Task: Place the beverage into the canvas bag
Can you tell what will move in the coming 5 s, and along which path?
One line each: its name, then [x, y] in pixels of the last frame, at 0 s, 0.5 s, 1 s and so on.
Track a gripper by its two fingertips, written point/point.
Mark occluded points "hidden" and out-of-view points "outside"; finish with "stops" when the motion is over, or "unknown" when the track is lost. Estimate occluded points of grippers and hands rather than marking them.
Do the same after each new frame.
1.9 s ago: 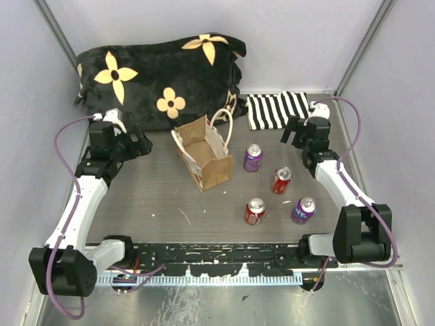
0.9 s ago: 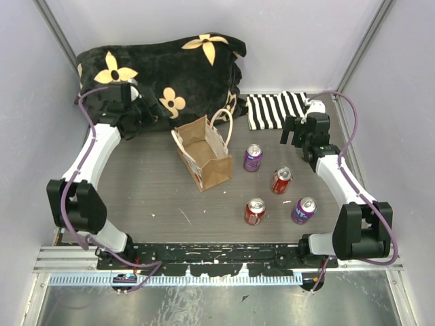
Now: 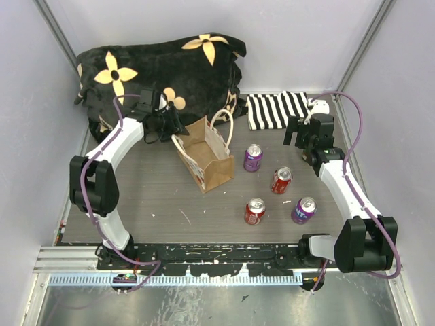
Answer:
canvas bag with white handles: [205, 153] [206, 156] [202, 171] [207, 182] [214, 183] [217, 185] stops
robot's left gripper: [178, 138]/[188, 133] [183, 142]/[183, 142] [183, 151]/[183, 151] [190, 158]/[190, 158] [195, 161]/[195, 161] [194, 161]/[202, 162] [190, 154]/[208, 156] [182, 135]/[200, 135] stops
robot's right gripper: [288, 134]/[312, 136] [290, 135]/[314, 136] [290, 135]/[315, 136] [291, 134]/[315, 136] [292, 134]/[316, 135] [293, 134]/[319, 136] [300, 128]/[326, 131] [317, 127]/[341, 134] [312, 135]/[334, 141] [312, 131]/[332, 136] [317, 132]/[326, 134]

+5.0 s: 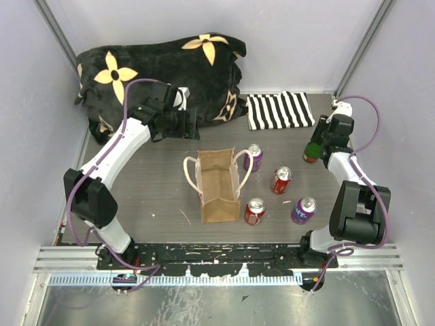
green glass bottle: [314, 149] [310, 142] [295, 122] [266, 108] [224, 128] [213, 146] [209, 149] [205, 153] [203, 155] [203, 158] [206, 171]
robot's left gripper: [180, 136]/[198, 137] [176, 138]/[194, 138] [174, 139]/[192, 138] [172, 141]/[190, 141] [169, 144]/[187, 144] [168, 145]/[186, 144] [168, 145]/[186, 144] [169, 146]/[187, 145] stops
robot's right gripper: [317, 132]/[326, 134] [311, 125]/[320, 127] [294, 102]/[303, 102] [261, 85]/[270, 84] [216, 105]/[224, 102] [203, 128]/[211, 124] [198, 130]/[206, 126] [195, 136]/[202, 131] [193, 137]/[200, 133] [193, 141]/[200, 136] [195, 156]/[202, 151]

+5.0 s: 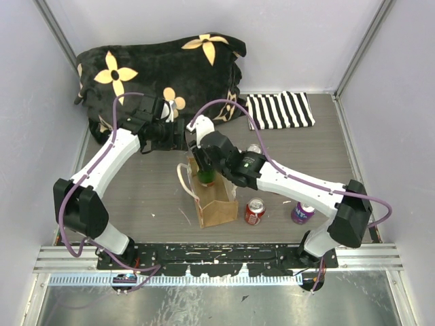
green glass bottle: [206, 173] [203, 179] [200, 178] [198, 175] [197, 173] [198, 171] [198, 171] [201, 168] stops
robot's left gripper: [169, 149]/[187, 148] [168, 154]/[186, 153] [169, 156]/[186, 155] [169, 158]/[186, 157] [168, 157]/[185, 157] [171, 158]/[187, 157] [172, 158]/[188, 158] [176, 156]/[192, 155] [179, 155]/[195, 155] [178, 156]/[194, 156] [177, 158]/[193, 158]
robot's right gripper: [195, 156]/[202, 151] [192, 164]/[198, 160] [191, 163]/[197, 159] [188, 160]/[195, 156] [186, 158]/[203, 148] [186, 147]/[204, 137] [209, 87]/[231, 84] [239, 129]/[259, 127] [239, 145]/[258, 143] [243, 154]/[262, 153] [245, 156]/[263, 155]

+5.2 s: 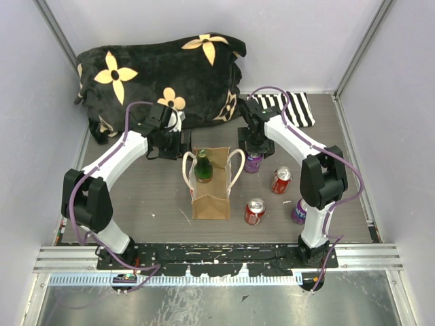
purple soda can: [253, 160] [254, 159] [241, 122] [224, 131] [220, 149] [221, 160] [221, 166] [221, 173] stops
robot's right gripper: [245, 159]/[264, 157] [247, 157]/[264, 155] [239, 112]/[257, 111] [215, 133]/[234, 129] [216, 159]/[235, 153] [213, 159]/[230, 153] [214, 167]/[231, 160] [214, 173]/[230, 166] stops

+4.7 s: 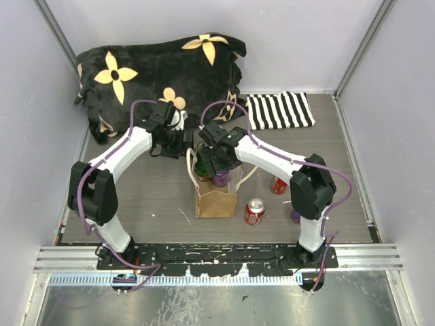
red cola can: [281, 180] [281, 180] [281, 180] [281, 180] [281, 180] [281, 180] [281, 180] [277, 126] [222, 129] [209, 161] [207, 172]
robot's left gripper: [178, 158]/[194, 158] [179, 158]/[195, 158] [179, 158]/[195, 158] [179, 158]/[195, 158] [177, 161]/[193, 162] [177, 163]/[192, 163] [177, 163]/[192, 164] [176, 164]/[192, 164] [174, 166]/[190, 167] stops
robot's right gripper: [214, 175]/[231, 168] [214, 174]/[232, 167] [210, 158]/[228, 151] [244, 119]/[265, 117] [273, 161]/[294, 161] [272, 175]/[293, 176] [274, 179]/[292, 180] [268, 128]/[287, 130] [214, 130]/[234, 125] [198, 165]/[217, 157] [198, 174]/[215, 166]

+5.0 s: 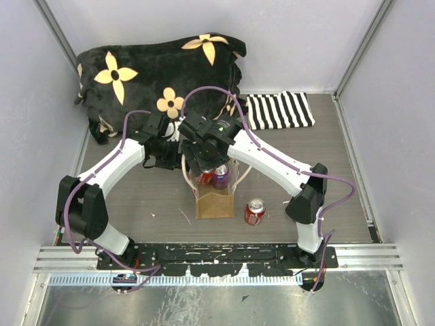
red cola can: [207, 173] [205, 179] [205, 183] [206, 184] [206, 184] [205, 183] [205, 184] [206, 184] [211, 188] stops
robot's right gripper: [198, 175]/[215, 166] [197, 180]/[214, 171] [197, 184]/[213, 174] [198, 185]/[213, 175] [198, 186]/[213, 176] [197, 186]/[212, 174] [195, 182]/[211, 170] [203, 166]/[220, 156] [242, 132]/[264, 127] [247, 148]/[267, 145] [207, 157]/[217, 152]

